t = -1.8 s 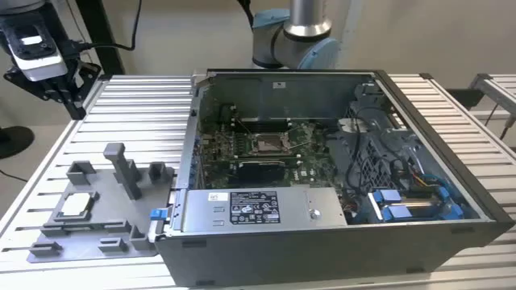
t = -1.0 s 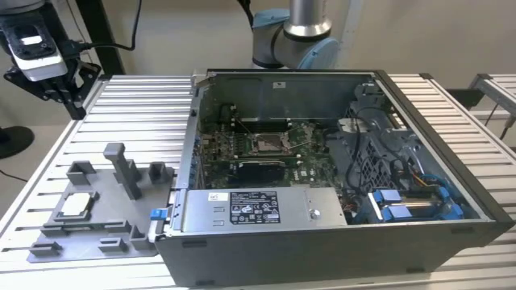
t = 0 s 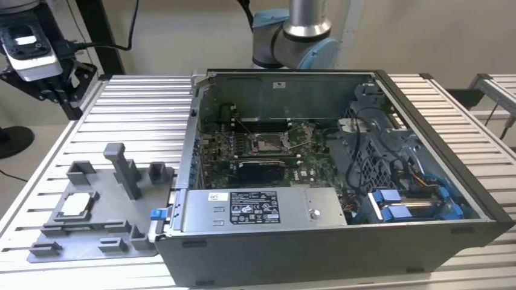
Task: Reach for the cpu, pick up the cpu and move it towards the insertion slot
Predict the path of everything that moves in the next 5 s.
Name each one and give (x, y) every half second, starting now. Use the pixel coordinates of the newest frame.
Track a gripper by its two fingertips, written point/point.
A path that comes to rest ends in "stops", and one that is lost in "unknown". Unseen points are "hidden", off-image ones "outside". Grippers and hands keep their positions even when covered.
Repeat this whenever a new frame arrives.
gripper: (74, 115)/(74, 115) (69, 115)/(69, 115) (63, 117)/(63, 117) (59, 121)/(59, 121) (54, 125)/(54, 125) (48, 129)/(48, 129) (45, 133)/(45, 133) (43, 135)/(43, 135) (42, 136)/(42, 136) (42, 136)/(42, 136) (68, 130)/(7, 131)

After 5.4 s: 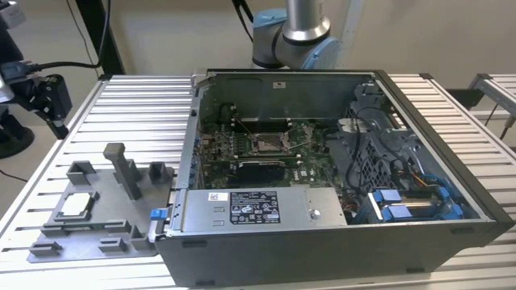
gripper: (68, 130)/(7, 132) (68, 131)/(7, 132) (68, 132)/(8, 133) (70, 134)/(10, 136) (71, 137)/(12, 138) stops

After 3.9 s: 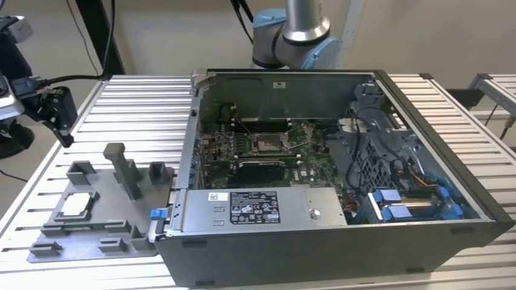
gripper: (73, 139)/(14, 140) (73, 138)/(14, 140) (73, 139)/(15, 140) (74, 141)/(16, 142) (76, 143)/(18, 145) (77, 146)/(20, 147) (77, 146)/(20, 148) (77, 146)/(20, 148) (78, 147)/(21, 149) stops

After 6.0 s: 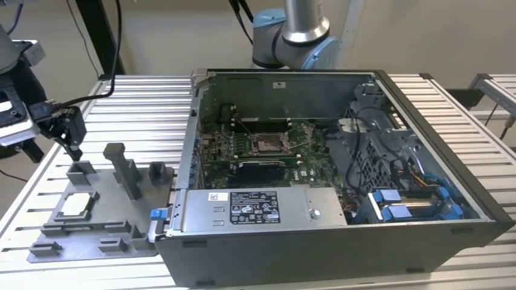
gripper: (81, 152)/(25, 154) (81, 154)/(26, 155) (82, 155)/(28, 157) (83, 156)/(28, 158) (84, 158)/(29, 159) (84, 159)/(30, 161) (84, 161)/(31, 162) stops

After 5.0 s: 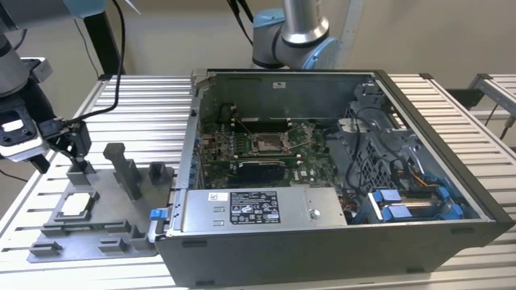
gripper: (85, 163)/(32, 165) (85, 164)/(32, 166) (86, 164)/(33, 166) (86, 165)/(33, 167) (86, 166)/(33, 167) (85, 166)/(32, 168) (85, 167)/(32, 169) (84, 168)/(31, 170) (83, 170)/(30, 172) (84, 172)/(31, 174) (84, 174)/(32, 176)

